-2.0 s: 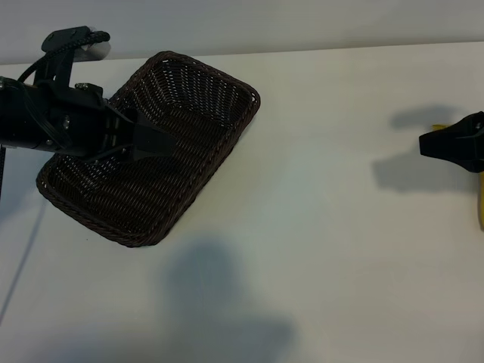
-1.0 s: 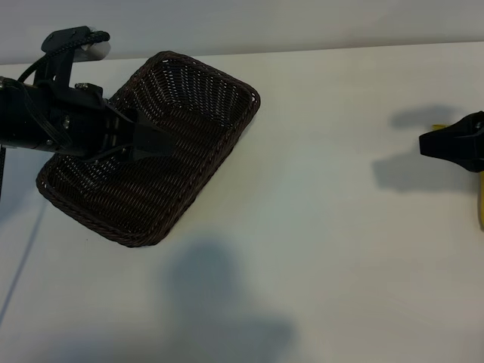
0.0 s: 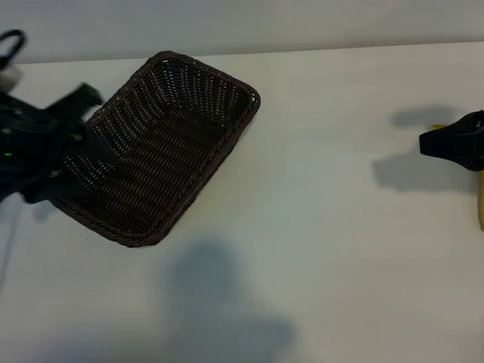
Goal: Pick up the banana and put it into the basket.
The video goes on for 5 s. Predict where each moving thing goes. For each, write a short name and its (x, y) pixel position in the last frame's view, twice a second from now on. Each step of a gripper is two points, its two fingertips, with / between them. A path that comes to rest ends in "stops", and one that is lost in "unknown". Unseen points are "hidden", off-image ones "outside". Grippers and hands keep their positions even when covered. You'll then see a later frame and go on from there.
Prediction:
dark brown wicker basket: (149, 150) (149, 150) (149, 150) (149, 150) (149, 150) (150, 149) (166, 150) (188, 130) (201, 123) (231, 130) (271, 161)
robot's left gripper: (86, 190)/(115, 161) (51, 212)/(81, 182) (64, 224)/(93, 196) (76, 235)/(101, 206) (83, 232)/(100, 207) (90, 225)/(96, 216) (105, 220)/(111, 211) (115, 187)/(122, 180) (99, 149)/(108, 145) (143, 135)/(151, 134) (188, 160)/(196, 159)

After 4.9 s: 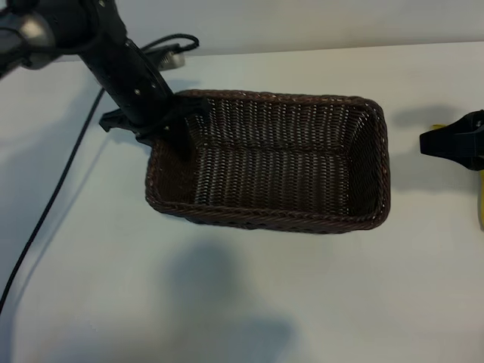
dark brown wicker basket: (269, 161) (280, 163) (287, 165) stops
robot's left gripper: (183, 157)/(192, 156) (197, 168)/(205, 167) (201, 168)/(211, 167) (182, 170)/(214, 168) (166, 138)/(199, 138) (113, 102)/(150, 107) (29, 92)/(68, 93) outside/(27, 77) outside outside outside

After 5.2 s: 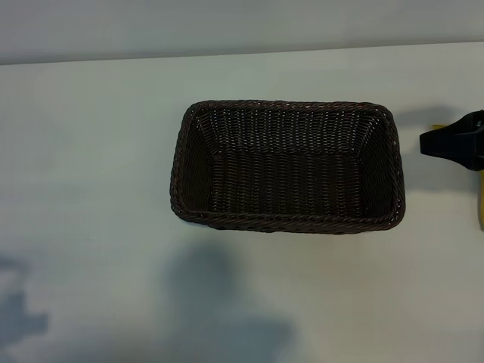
yellow banana: (477, 163) (477, 163) (477, 163) (477, 163) (477, 163) (478, 162) (478, 161) (480, 147) (470, 95) (379, 111) (291, 135)
robot's right gripper: (392, 166)/(416, 158) (392, 166)/(416, 158) (394, 142)/(419, 137) (428, 147)/(458, 144) (458, 163)/outside (450, 183)/(482, 180) (446, 193)/(477, 190) (451, 179)/(477, 176) (462, 134)/outside (339, 143)/(362, 130) (263, 180)/(278, 157)

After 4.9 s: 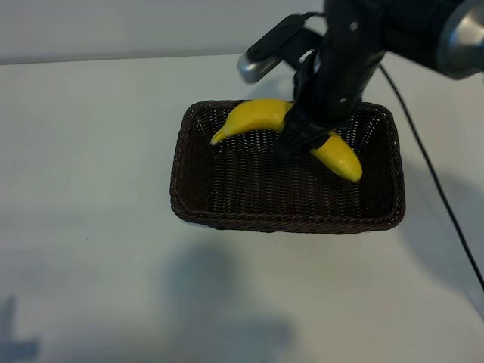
yellow banana: (292, 132) (287, 146) (282, 160) (283, 167) stops
robot's right gripper: (270, 174)/(286, 152) (256, 191)/(268, 169) (259, 202)/(271, 181) (264, 201)/(284, 167) (297, 154)/(324, 126) (391, 105)/(428, 94) (429, 114)/(468, 109) (477, 135)/outside outside outside outside

